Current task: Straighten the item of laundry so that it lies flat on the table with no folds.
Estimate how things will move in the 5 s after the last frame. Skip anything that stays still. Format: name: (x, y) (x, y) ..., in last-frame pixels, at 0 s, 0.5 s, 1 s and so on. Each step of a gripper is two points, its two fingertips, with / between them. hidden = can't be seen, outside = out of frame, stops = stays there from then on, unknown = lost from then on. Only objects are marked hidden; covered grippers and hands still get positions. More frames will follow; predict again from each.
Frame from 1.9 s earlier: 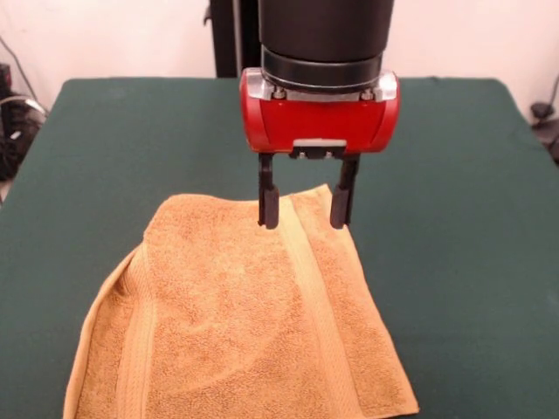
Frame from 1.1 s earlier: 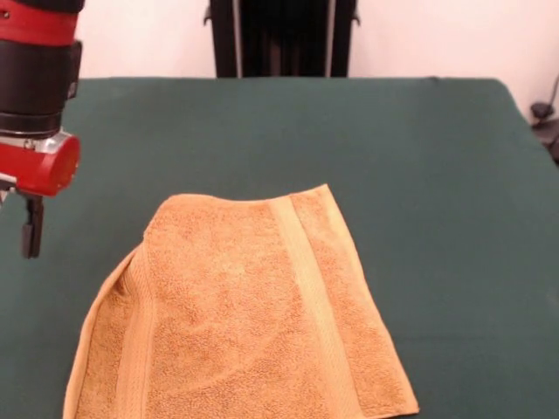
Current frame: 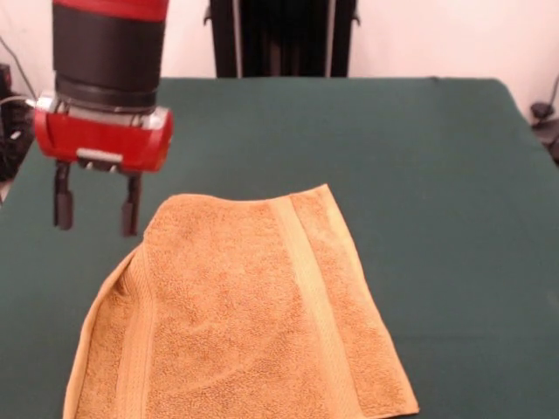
gripper: (125, 239)/(78, 232) (168, 202)/(115, 195) (193, 193)/(139, 187) (195, 194)/(141, 188) (206, 179)/(154, 174) (244, 144)/(197, 140) (249, 142)/(203, 138) (252, 155)/(208, 152) (254, 188)/(213, 185) (258, 200)/(219, 198) (263, 212)/(226, 211)

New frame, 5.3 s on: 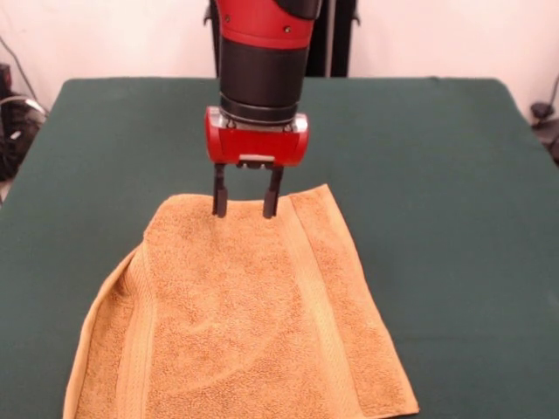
gripper: (266, 219)/(230, 218) (269, 227)/(234, 227) (274, 235)/(240, 235) (277, 249)/(244, 248) (277, 248)/(244, 248) (279, 247)/(246, 246) (336, 229)/(303, 228) (413, 207)/(379, 207) (386, 203)/(350, 201) (243, 180)/(204, 172) (196, 168)/(157, 158)

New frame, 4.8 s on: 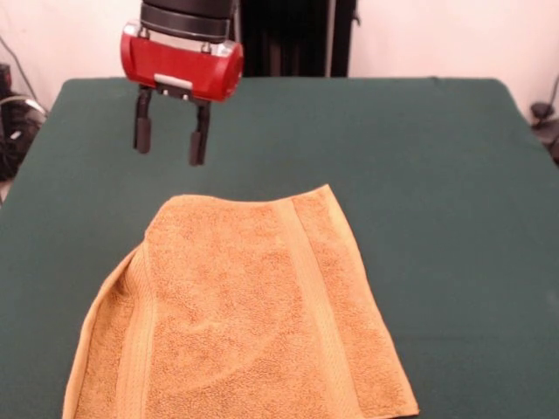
orange towel: (238, 319) (238, 319) (238, 319) (238, 319) (238, 319) (238, 319) (238, 319) (239, 319) (243, 318) (254, 315) (256, 314)
gripper: (192, 167)/(153, 157) (208, 169)/(169, 160) (222, 170)/(182, 161) (232, 179)/(193, 172) (248, 215)/(214, 210) (257, 224)/(225, 220) (257, 226)/(225, 223) (257, 226)/(225, 223) (274, 224)/(242, 221) (311, 227)/(280, 225) (314, 229)/(283, 225)

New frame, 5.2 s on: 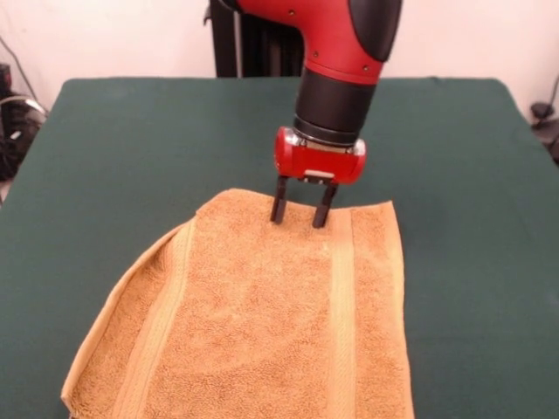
orange towel: (257, 314) (272, 313) stops
gripper: (317, 230)/(285, 226) (345, 234)/(315, 229) (352, 237)/(321, 231) (352, 237)/(321, 231) (350, 233)/(319, 227) (335, 202)/(303, 195) (325, 181)/(290, 175) (311, 183)/(275, 177) (299, 196)/(265, 191) (298, 203)/(267, 199) (300, 204)/(270, 201)

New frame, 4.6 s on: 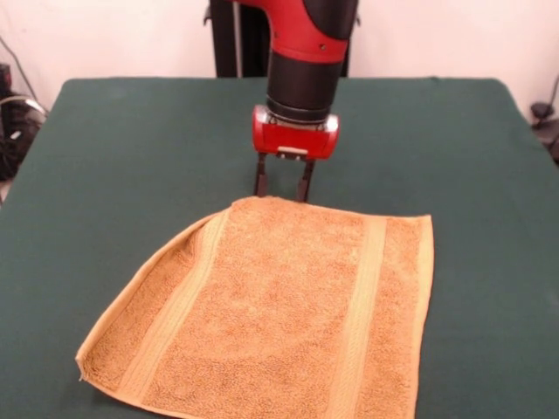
orange towel: (275, 313) (275, 313) (275, 313) (275, 312) (275, 312) (275, 312) (275, 311) (274, 310) (266, 311) (258, 312) (258, 312)
gripper: (299, 203)/(268, 200) (300, 204)/(270, 201) (302, 200)/(271, 197) (304, 199)/(273, 196) (306, 198)/(276, 196) (317, 198)/(287, 195) (342, 194)/(312, 192) (344, 200)/(312, 199) (312, 204)/(279, 201) (293, 205)/(261, 203) (294, 206)/(262, 204)

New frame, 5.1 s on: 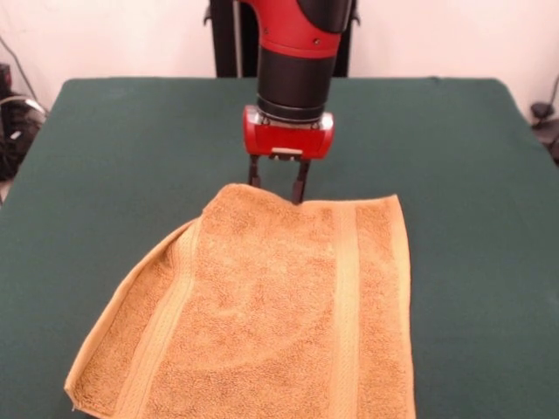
gripper: (295, 206)/(263, 204) (296, 205)/(264, 203) (314, 193)/(280, 191) (318, 181)/(284, 180) (309, 182)/(276, 179) (287, 189)/(257, 182) (281, 194)/(253, 185) (292, 191)/(263, 184) (298, 185)/(266, 182) (296, 194)/(264, 195) (297, 209)/(265, 213)

